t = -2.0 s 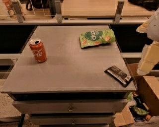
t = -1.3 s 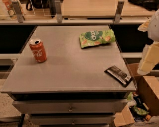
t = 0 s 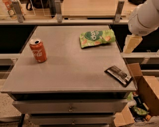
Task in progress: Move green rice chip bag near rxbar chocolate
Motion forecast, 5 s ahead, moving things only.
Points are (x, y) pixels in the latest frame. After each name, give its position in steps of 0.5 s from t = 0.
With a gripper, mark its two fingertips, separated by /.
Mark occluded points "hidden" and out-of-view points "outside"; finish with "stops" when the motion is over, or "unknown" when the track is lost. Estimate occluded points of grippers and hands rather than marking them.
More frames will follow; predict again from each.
robot gripper: (125, 12)/(125, 52) (122, 9)/(123, 48) (118, 9)/(120, 47) (111, 12)/(114, 47) (106, 16)/(110, 49) (104, 22)/(106, 45) (106, 28)/(105, 39) (108, 27)/(108, 41) (111, 26)/(113, 46) (111, 26)/(112, 46) (107, 26)/(108, 46)

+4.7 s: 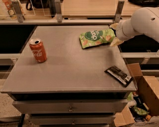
green rice chip bag: (97, 38) (97, 38) (96, 37) (95, 36) (94, 34) (94, 34) (96, 36) (99, 38) (107, 43) (110, 48) (109, 50)
robot gripper: (110, 26)/(111, 46) (106, 26)/(107, 46) (104, 28)/(105, 44) (103, 30)/(103, 42) (102, 30)/(102, 39) (102, 30)/(102, 38) (104, 30)/(104, 38) (108, 32)/(108, 40) (116, 37)/(117, 45) (120, 41)/(121, 49) (118, 43)/(120, 52)

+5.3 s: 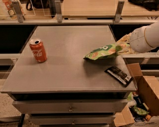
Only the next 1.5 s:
green rice chip bag: (106, 51) (106, 56) (111, 62) (112, 64)
robot gripper: (115, 44)/(118, 53) (113, 39)/(118, 59) (115, 29)/(123, 67) (119, 26)/(128, 64)

